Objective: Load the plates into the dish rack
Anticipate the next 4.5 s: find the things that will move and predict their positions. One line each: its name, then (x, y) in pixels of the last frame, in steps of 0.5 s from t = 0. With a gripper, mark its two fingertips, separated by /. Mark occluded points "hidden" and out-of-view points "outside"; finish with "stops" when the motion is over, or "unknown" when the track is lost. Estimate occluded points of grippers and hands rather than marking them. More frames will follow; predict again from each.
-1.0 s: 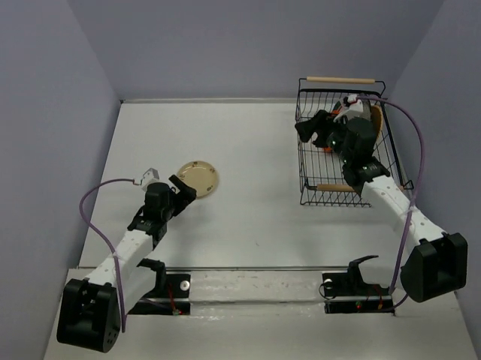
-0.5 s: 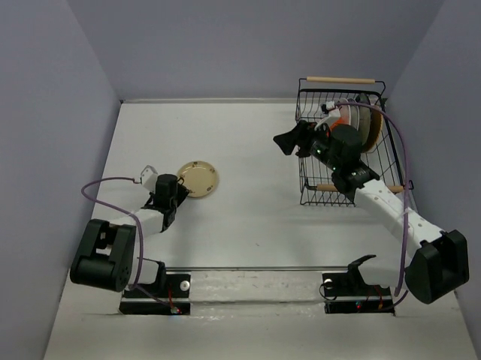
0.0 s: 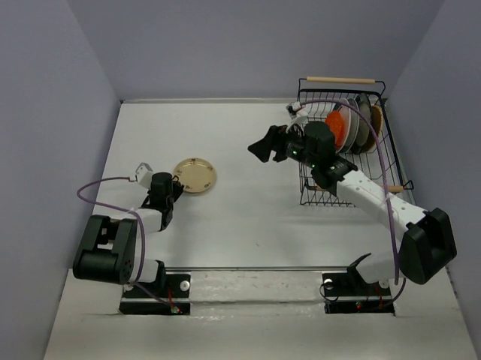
cream patterned plate: (195, 175) (207, 171) (213, 171) hidden hidden hidden hidden (319, 129) stops
robot's left gripper: (177, 181)/(177, 181) (185, 173)/(185, 173) (191, 178)/(197, 176) (162, 160)/(186, 162) (166, 176)/(190, 177) (169, 176)/(193, 177) (170, 176)/(194, 177) (169, 176)/(193, 177) (163, 168)/(188, 173) (157, 153)/(181, 163)
robot's right gripper: (248, 147)/(262, 143) (225, 169)/(240, 163) (224, 171)/(225, 171) (295, 111)/(296, 111) (335, 115)/(336, 115) (327, 119)/(328, 119) (318, 128)/(326, 128) (317, 103)/(342, 107) (296, 130)/(313, 122) (312, 148)/(326, 129)

